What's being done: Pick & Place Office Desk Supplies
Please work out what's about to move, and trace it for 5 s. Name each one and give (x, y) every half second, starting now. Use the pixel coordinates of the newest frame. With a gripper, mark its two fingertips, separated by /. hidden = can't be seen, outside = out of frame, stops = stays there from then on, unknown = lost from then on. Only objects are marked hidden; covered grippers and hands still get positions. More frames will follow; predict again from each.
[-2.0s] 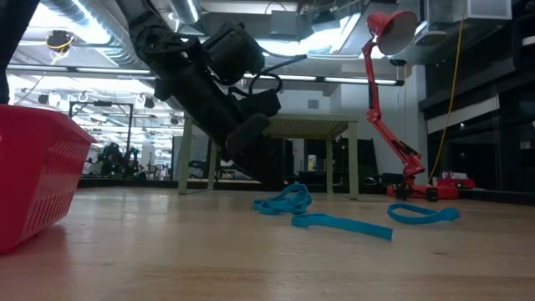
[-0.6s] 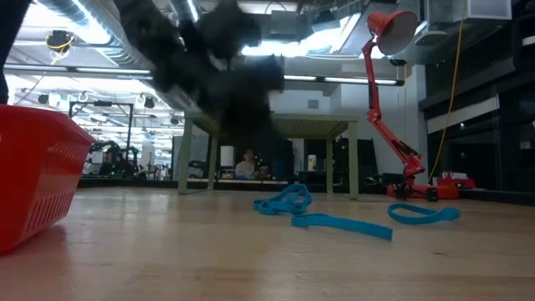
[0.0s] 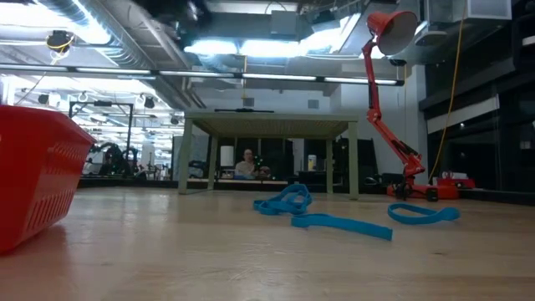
left gripper: (181, 46)/(186, 43) outside outside outside outside (293, 145)/(305, 139) (323, 197)/(341, 194) (325, 221)/(345, 214) (333, 231)/(344, 224) (253, 193)/(258, 189) (112, 132)/(115, 130)

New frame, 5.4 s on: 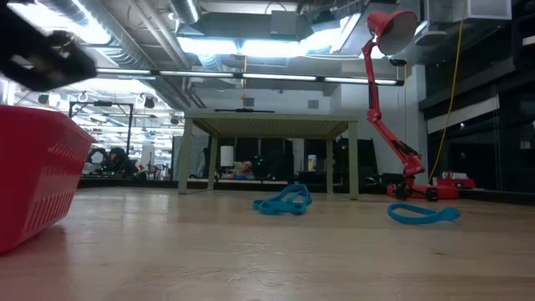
blue rubber band: (280, 200) (280, 200) (280, 200) (280, 200) (279, 200) (247, 179) (198, 106) (100, 40) hidden hidden hidden
blue rubber band: (289, 200) (289, 200) (289, 200) (289, 200) (289, 200) (275, 201) (256, 201) stops
blue rubber band: (282, 207) (282, 207) (282, 207) (282, 207) (282, 207) (269, 207) (252, 207) stops
left gripper: (0, 84)/(0, 82) (0, 146)/(13, 142) (169, 79)/(177, 74) (224, 158)/(234, 153) (259, 205)/(268, 201) (240, 179)/(246, 176) (200, 101)/(206, 99) (92, 40)/(98, 37) (16, 90)/(26, 88) (13, 117)/(40, 120) (114, 92)/(140, 93)

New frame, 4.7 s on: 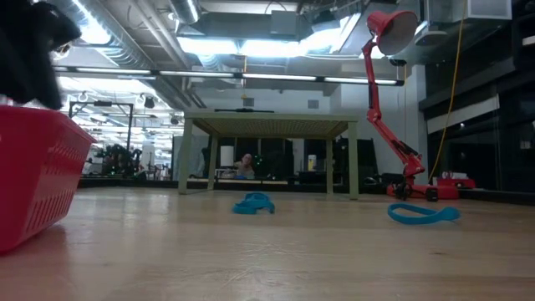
blue rubber band: (423, 214) (423, 214) (423, 214) (423, 214) (423, 214) (423, 214) (423, 214) (423, 214) (384, 186) (288, 117) (192, 48)
left gripper: (21, 103)/(58, 109) (176, 85)/(196, 82) (300, 65)/(307, 56) (303, 53)/(311, 43) (303, 52)/(311, 43) outside outside outside (159, 74)/(166, 65) (161, 69)/(167, 62) (162, 65)/(168, 58)
right gripper: outside outside outside outside (483, 60)/(492, 68) (473, 83)/(485, 89) (458, 130)/(476, 135) (442, 177)/(467, 181) (393, 178)/(419, 180) (293, 110)/(311, 111) (192, 41)/(203, 42)

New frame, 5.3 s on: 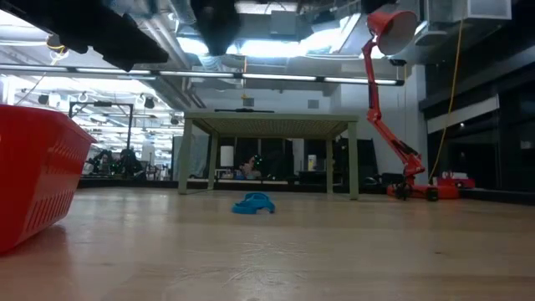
blue rubber band: (134, 7) (65, 8) hidden hidden hidden hidden hidden hidden hidden hidden hidden
left gripper: (163, 63)/(169, 56) (162, 69)/(168, 61) (163, 69)/(168, 61) (163, 69)/(169, 61) (167, 75)/(173, 67) (178, 91)/(184, 83) (188, 107)/(195, 99) (224, 129)/(231, 122) (259, 169)/(268, 161) (260, 204)/(269, 195) (268, 204)/(276, 197)
right gripper: (132, 0)/(139, 0) (63, 0)/(69, 0) outside outside outside outside outside (330, 46)/(337, 54) (361, 56)/(366, 64) stops

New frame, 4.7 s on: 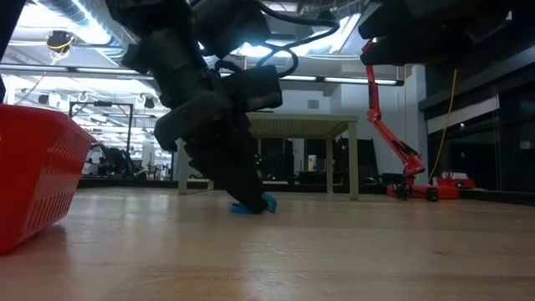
blue rubber band: (258, 201) (268, 192) (278, 183) (278, 203) (278, 203) (278, 203) (278, 203) (280, 202) (280, 202) (263, 168) (242, 126)
blue rubber band: (252, 207) (260, 200) (267, 194) (277, 209) (277, 209) (277, 209) (277, 209) (279, 208) (279, 207) (281, 208) (284, 208)
left gripper: (257, 214)/(267, 206) (275, 198)/(283, 191) (293, 181)/(298, 176) (294, 181)/(305, 173) (287, 188)/(297, 180) (279, 195)/(290, 187) (275, 201)/(284, 194) (281, 206)/(288, 201) (283, 207)/(289, 202) (262, 169)/(268, 164) (236, 120)/(242, 115)

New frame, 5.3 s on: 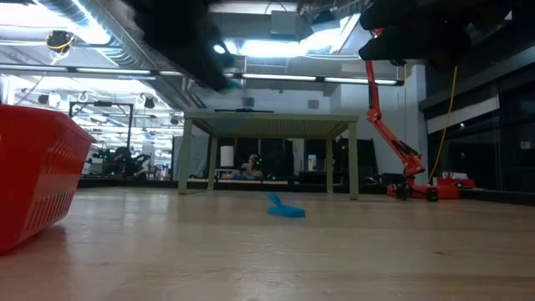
blue rubber band: (229, 100) (126, 77) (23, 54) hidden hidden hidden hidden hidden hidden hidden hidden
left gripper: (221, 91)/(227, 86) (110, 66)/(115, 62) (0, 42)/(4, 38) outside (178, 110)/(188, 104) (231, 150)/(245, 142) (259, 175)/(275, 169) (258, 176)/(277, 175) (262, 185)/(283, 185) (260, 203)/(277, 200) (276, 215)/(288, 211)

